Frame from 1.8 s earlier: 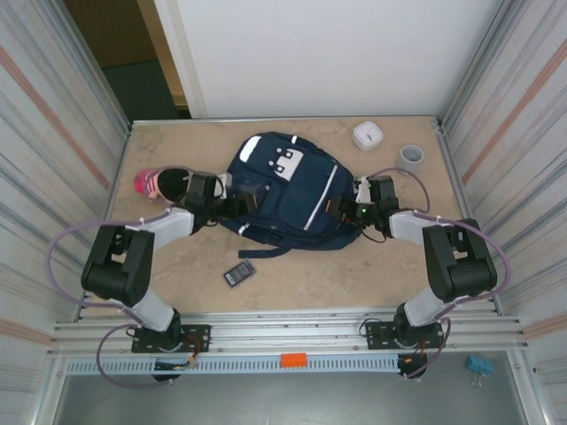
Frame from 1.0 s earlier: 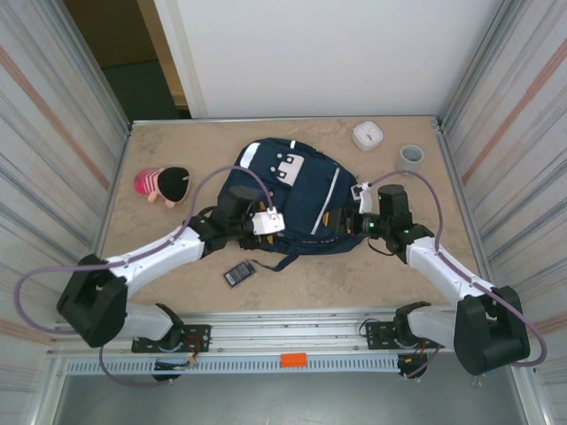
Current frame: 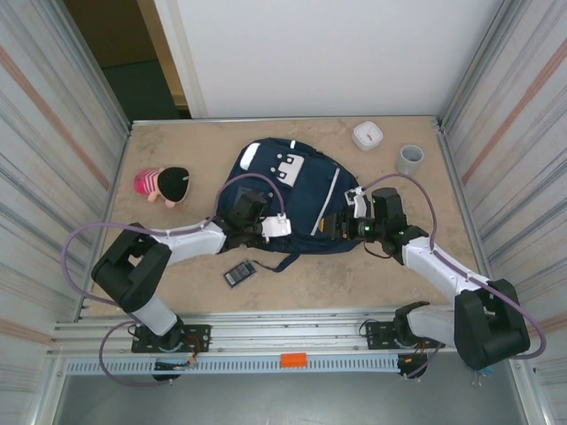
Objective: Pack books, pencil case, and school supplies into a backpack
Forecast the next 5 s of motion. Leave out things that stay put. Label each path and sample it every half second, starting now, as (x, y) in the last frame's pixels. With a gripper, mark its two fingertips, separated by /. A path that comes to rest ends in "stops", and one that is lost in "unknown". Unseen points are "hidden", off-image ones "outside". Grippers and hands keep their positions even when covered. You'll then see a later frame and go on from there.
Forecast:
robot's left gripper: (272, 224)/(272, 225) (277, 234)/(277, 234) (280, 233)/(280, 233) (280, 234)/(280, 234) (282, 233)/(282, 234) (282, 229)/(285, 239) (281, 225)/(283, 232) (272, 230)/(272, 231) (276, 232)/(277, 234) stops
robot's right gripper: (320, 225)/(329, 226) (306, 240)/(315, 244) (299, 237)/(308, 242) (297, 236)/(305, 240) (297, 234)/(302, 236) (296, 233)/(297, 233) (298, 227)/(299, 227) (322, 213)/(323, 213) (288, 225)/(297, 225) (282, 231)/(292, 229) (287, 230)/(290, 229)

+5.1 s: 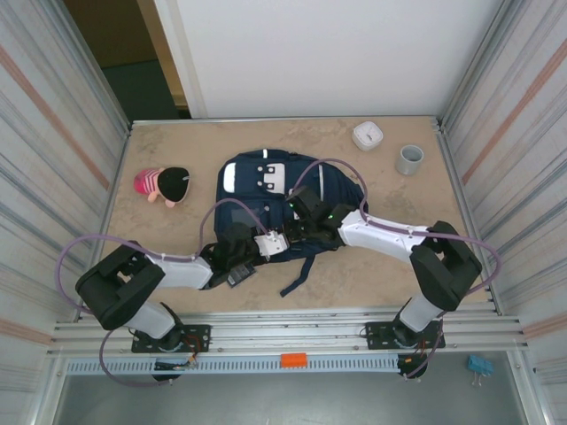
navy blue backpack: (286, 205) (286, 205) (286, 205) (285, 205) (284, 205) (284, 205) (284, 206) (285, 207) (289, 206) (299, 203) (303, 202)
robot's left gripper: (279, 234)/(279, 235) (278, 232)/(279, 233) (275, 231)/(275, 232) (274, 230)/(274, 231) (273, 230)/(274, 232) (273, 230)/(274, 232) (272, 227)/(273, 228) (246, 214)/(267, 223) (229, 244)/(249, 236) (230, 210)/(248, 199) (253, 207)/(269, 198)
robot's right gripper: (290, 228)/(293, 228) (313, 224)/(315, 224) (344, 219)/(346, 219) (319, 226)/(327, 230) (311, 229)/(316, 232) (311, 233)/(312, 234) (325, 226)/(325, 226) (331, 227)/(332, 227) (326, 231)/(327, 232) (313, 242)/(314, 242) (303, 242)/(304, 242)

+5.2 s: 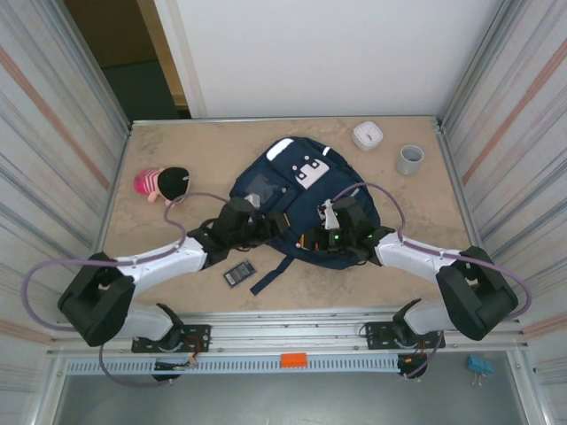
navy blue backpack: (303, 203) (301, 203) (298, 203) (297, 203) (297, 204) (293, 203) (285, 198) stops
robot's left gripper: (272, 229)/(287, 221) (287, 228)/(289, 227) (276, 215)/(277, 214) (275, 217)/(276, 216) (279, 215)/(279, 215) (271, 213)/(272, 212) (250, 205)/(251, 203) (239, 209)/(254, 200) (228, 205)/(249, 202) (229, 204)/(251, 206) (246, 206)/(266, 220)
robot's right gripper: (302, 242)/(303, 242) (304, 241)/(305, 241) (314, 231)/(314, 231) (307, 238)/(308, 238) (315, 235)/(316, 234) (301, 235)/(302, 235) (315, 229)/(328, 228) (306, 237)/(319, 240) (296, 221)/(309, 228) (299, 212)/(300, 212) (300, 197)/(301, 197)

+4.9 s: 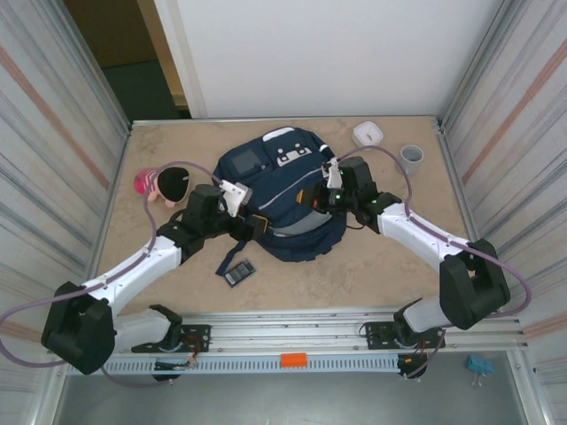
navy blue backpack: (283, 194) (286, 197) (296, 201) (306, 204) (291, 209) (282, 203) stops
robot's left gripper: (244, 207)/(264, 219) (253, 205)/(268, 230) (265, 206)/(269, 228) (282, 224)/(282, 225) (271, 232)/(271, 232) (276, 232)/(276, 233) (280, 230)/(280, 230) (281, 228)/(281, 228) (282, 227)/(282, 227) (284, 226)/(284, 226) (281, 220)/(281, 220)
robot's right gripper: (300, 197)/(300, 198) (302, 192)/(303, 192) (311, 193)/(312, 193) (321, 194)/(322, 194) (316, 190)/(317, 191) (321, 183)/(330, 186) (333, 207)/(347, 205) (315, 241)/(329, 239) (298, 236)/(312, 235) (309, 232)/(314, 232) (322, 223)/(325, 223)

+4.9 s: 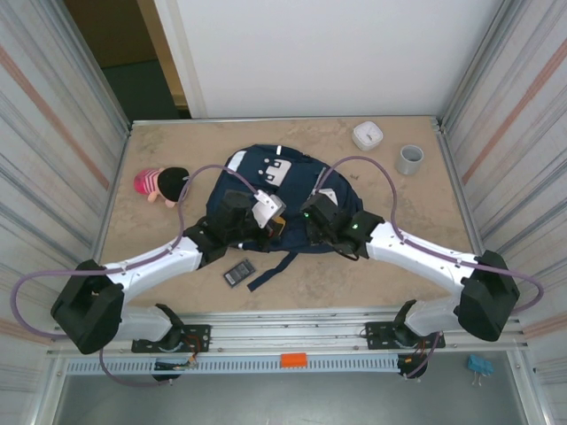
navy blue backpack: (283, 200) (286, 201) (286, 203) (283, 205) (281, 207) (280, 207) (277, 208) (275, 209) (275, 209) (282, 203) (296, 199)
robot's left gripper: (283, 220)/(283, 221) (268, 217)/(268, 217) (286, 219)/(294, 240) (295, 225)/(296, 229) (294, 228)/(295, 232) (293, 227)/(294, 230) (283, 222)/(285, 225) (261, 216)/(277, 229) (242, 236)/(261, 231) (249, 217)/(266, 208) (252, 184)/(268, 174)
robot's right gripper: (316, 226)/(319, 225) (341, 223)/(344, 223) (319, 235)/(321, 235) (326, 231)/(328, 231) (316, 230)/(327, 229) (328, 226)/(330, 226) (337, 220)/(339, 220) (331, 228)/(333, 228) (323, 235)/(324, 235) (311, 238)/(312, 238) (292, 239)/(294, 239)

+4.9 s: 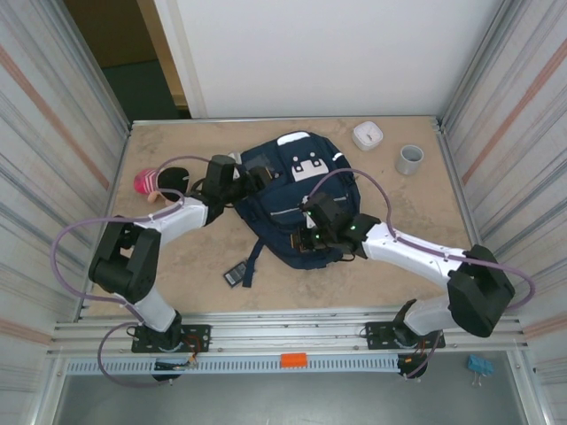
navy blue backpack: (297, 199) (292, 199) (292, 199) (292, 199) (286, 200) (280, 201) (281, 203) (281, 203) (281, 204) stops
robot's left gripper: (253, 184)/(269, 174) (248, 221)/(262, 208) (260, 239)/(270, 225) (268, 227)/(273, 217) (260, 216)/(260, 216) (237, 219)/(245, 211) (266, 218)/(278, 236) (296, 216)/(298, 241) (303, 221)/(304, 223) (296, 227)/(296, 229) (295, 230)/(295, 232)
robot's right gripper: (295, 240)/(296, 240) (288, 237)/(289, 236) (286, 237)/(287, 237) (286, 238)/(287, 237) (306, 230)/(307, 230) (319, 230)/(320, 230) (317, 229)/(318, 229) (316, 228)/(317, 228) (326, 222)/(327, 222) (336, 213)/(337, 213) (335, 209)/(336, 209)

